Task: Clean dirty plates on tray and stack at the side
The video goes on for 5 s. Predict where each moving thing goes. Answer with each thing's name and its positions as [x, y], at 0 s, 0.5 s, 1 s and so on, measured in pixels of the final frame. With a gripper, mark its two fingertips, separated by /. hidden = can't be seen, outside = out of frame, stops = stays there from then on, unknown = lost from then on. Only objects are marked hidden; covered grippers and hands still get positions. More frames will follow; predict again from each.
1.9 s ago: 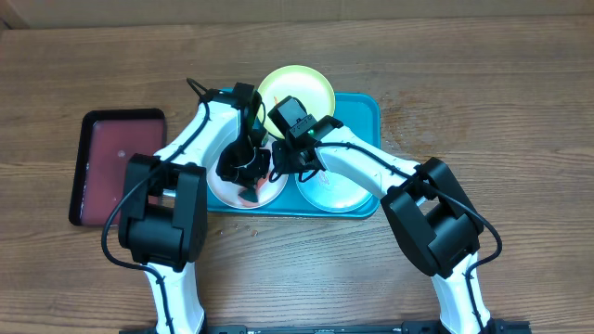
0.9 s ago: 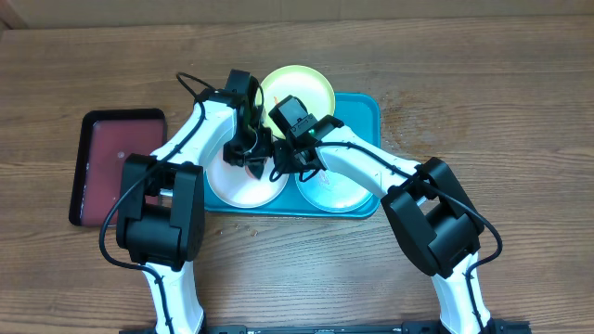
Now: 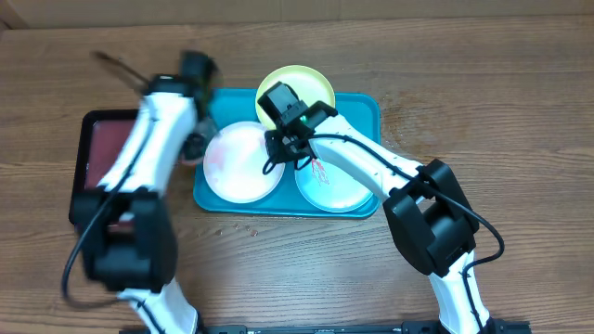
pale pink plate: [243, 161] [246, 143] [248, 124] [245, 128] [324, 93] [434, 104] [451, 126] stops
orange and dark green sponge: [192, 151] [172, 149] [153, 146] [141, 145] [141, 145] [141, 145] [141, 145] [143, 143] [156, 140] [168, 136] [168, 136]
robot's left gripper: [185, 140]/[185, 140] [141, 136]/[141, 136] [134, 137]/[134, 137] [134, 138]/[134, 138] [134, 138]/[134, 138] [134, 138]/[134, 138] [134, 137]/[134, 137] [133, 136]/[133, 136] [151, 132]/[151, 131] [161, 129]/[162, 129] [161, 129]/[161, 128]
robot's right gripper: [284, 150]/[284, 150] [289, 122]/[289, 122] [259, 107]/[259, 107] [259, 103]/[259, 102] [331, 90]/[331, 90] [484, 117]/[484, 117] [473, 133]/[493, 146] [431, 60]/[468, 72] [310, 76]/[346, 60] [313, 85]/[333, 75] [313, 90]/[324, 85]

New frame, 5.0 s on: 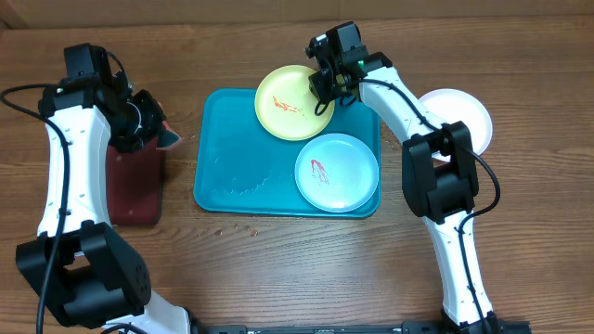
yellow plate: [294, 103] [271, 116] [256, 138] [252, 141] [243, 137] [236, 145] [235, 147] [236, 148] [239, 148] [243, 148] [244, 148]
orange and dark green sponge: [168, 136] [167, 134] [167, 134] [167, 134] [140, 143] [129, 155] [131, 163] [135, 170] stops
robot's left gripper: [161, 129]/[161, 128] [160, 125]/[161, 125] [160, 126]/[161, 125] [160, 126]/[161, 126] [134, 135]/[134, 135] [119, 146]/[119, 146] [121, 167]/[138, 155] [121, 166]/[137, 155] [127, 164]/[132, 161] [120, 167]/[138, 155] [121, 170]/[135, 160]
robot's right gripper: [313, 90]/[324, 85] [302, 100]/[302, 100] [277, 118]/[290, 112] [282, 119]/[286, 117] [281, 134]/[282, 134] [276, 143]/[276, 143] [273, 151]/[274, 151] [266, 135]/[275, 134] [279, 139]/[279, 139] [285, 142]/[285, 142] [285, 142]/[285, 142]

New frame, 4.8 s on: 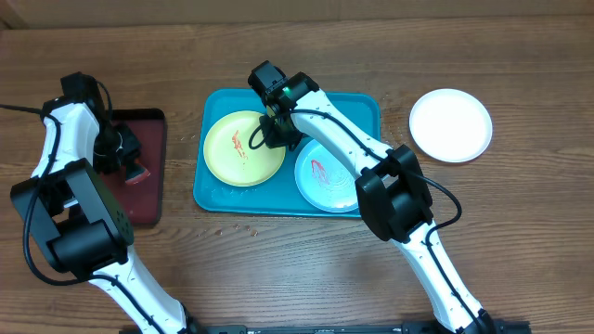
orange and dark green sponge: [136, 173] [136, 171] [136, 170] [134, 172] [132, 168] [128, 159] [124, 150] [148, 143] [186, 138] [225, 133] [239, 141]
robot's left gripper: [120, 168]/[133, 159] [125, 169]/[134, 163] [130, 164]/[130, 164] [138, 158]/[138, 158] [115, 170]/[115, 170] [135, 162]/[135, 161] [115, 132]/[115, 132] [130, 134]/[130, 134] [196, 119]/[196, 119] [228, 117]/[228, 117] [244, 143]/[244, 143]
robot's right gripper: [285, 142]/[285, 142] [285, 142]/[285, 142] [285, 142]/[285, 142] [285, 141]/[285, 141] [285, 141]/[285, 141] [285, 141]/[285, 141] [282, 140]/[283, 140] [280, 142]/[280, 142] [275, 150]/[275, 150] [281, 153]/[281, 153] [284, 152]/[284, 152]

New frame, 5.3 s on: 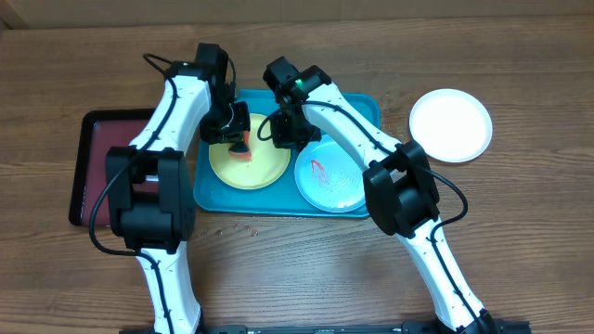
orange and dark green sponge: [240, 148] [238, 150] [234, 153] [239, 156] [243, 168] [233, 148] [250, 154] [238, 162] [228, 150] [225, 155] [215, 148]
robot's left gripper: [241, 139]/[241, 139] [256, 143]/[256, 143] [223, 151]/[224, 151] [250, 146]/[250, 146] [236, 162]/[237, 162] [238, 132]/[239, 132] [263, 155]/[263, 155] [226, 150]/[227, 150] [261, 137]/[261, 137] [244, 159]/[245, 159] [226, 132]/[226, 132]

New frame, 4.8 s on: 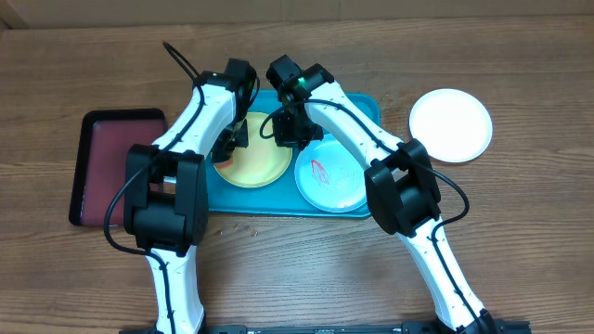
yellow plate: [251, 149] [251, 146] [251, 140] [262, 118] [268, 107] [291, 89] [405, 84] [447, 97] [456, 113] [451, 124] [451, 124]
orange and dark green sponge: [223, 159] [202, 131] [164, 126] [141, 133] stops
robot's left gripper: [215, 149]/[216, 149] [222, 105]/[222, 105] [159, 119]/[159, 119] [134, 128]/[134, 128] stops
robot's right gripper: [292, 147]/[292, 147] [290, 144]/[290, 144] [295, 119]/[295, 119] [274, 98]/[274, 97] [280, 85]/[280, 85] [321, 74]/[321, 74] [464, 86]/[464, 86] [503, 111]/[503, 111] [496, 124]/[497, 124] [480, 128]/[497, 136] [411, 107]/[426, 110]

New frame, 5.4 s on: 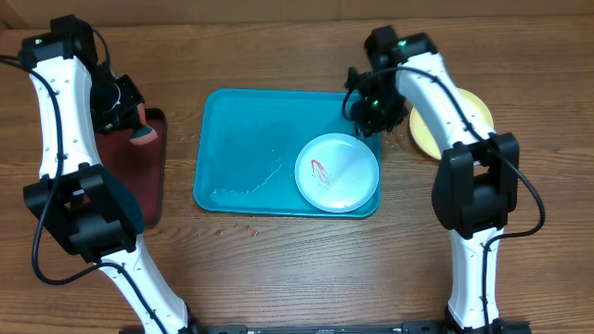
light blue plate: [337, 173] [337, 173] [324, 173] [314, 173] [306, 173] [297, 165] [289, 158] [291, 157] [287, 155] [281, 153] [276, 151]
orange and dark green sponge: [143, 131] [143, 131] [143, 131] [147, 129] [152, 127] [173, 124] [200, 122] [213, 122] [234, 128] [257, 136] [276, 142]
robot's left gripper: [139, 124]/[140, 124] [139, 123]/[139, 123] [139, 123]/[139, 123] [139, 123]/[139, 123] [146, 120]/[146, 120] [165, 114]/[166, 114] [199, 113]/[200, 113] [213, 113]/[214, 113] [240, 117]/[241, 117] [273, 131]/[274, 131] [275, 136]/[276, 136]
robot's right gripper: [359, 137]/[374, 131] [360, 153]/[373, 147] [354, 150]/[359, 148] [336, 155]/[351, 151] [333, 158]/[341, 156] [330, 154]/[331, 154] [312, 146]/[333, 146] [326, 153]/[335, 153] [327, 148]/[327, 148] [318, 148]/[318, 148] [314, 150]/[315, 150]

